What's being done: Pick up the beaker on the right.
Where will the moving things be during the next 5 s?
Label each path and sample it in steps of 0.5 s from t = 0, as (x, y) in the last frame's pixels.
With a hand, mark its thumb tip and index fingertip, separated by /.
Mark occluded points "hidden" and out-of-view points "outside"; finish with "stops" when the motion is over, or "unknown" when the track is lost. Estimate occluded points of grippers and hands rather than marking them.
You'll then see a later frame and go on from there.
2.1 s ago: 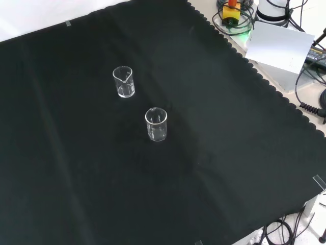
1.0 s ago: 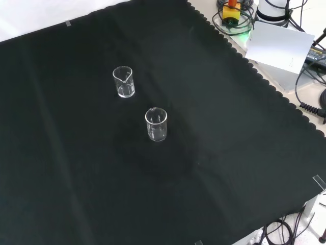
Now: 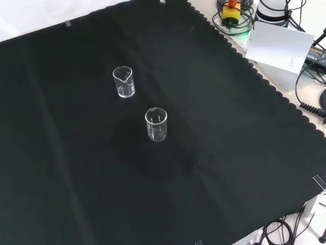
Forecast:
white and black robot hand: outside outside (137, 36)/(103, 30) (134, 37)/(99, 29) (137, 50)/(102, 45) (140, 58)/(103, 56) (141, 64)/(103, 63) (140, 67)/(103, 68) (139, 71)/(102, 72) (139, 74)/(102, 75) (138, 77)/(102, 78)

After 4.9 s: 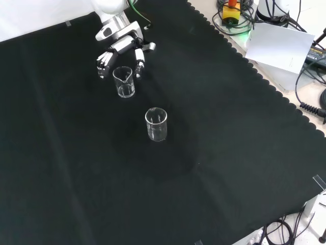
white and black robot hand: (138, 77)/(102, 77) (138, 78)/(103, 80) (137, 79)/(104, 82) (137, 81)/(104, 84) (137, 82)/(104, 84) (136, 83)/(104, 85) (135, 84)/(104, 86) (135, 85)/(105, 88) (135, 84)/(107, 88) (136, 82)/(111, 84) (138, 79)/(113, 81)

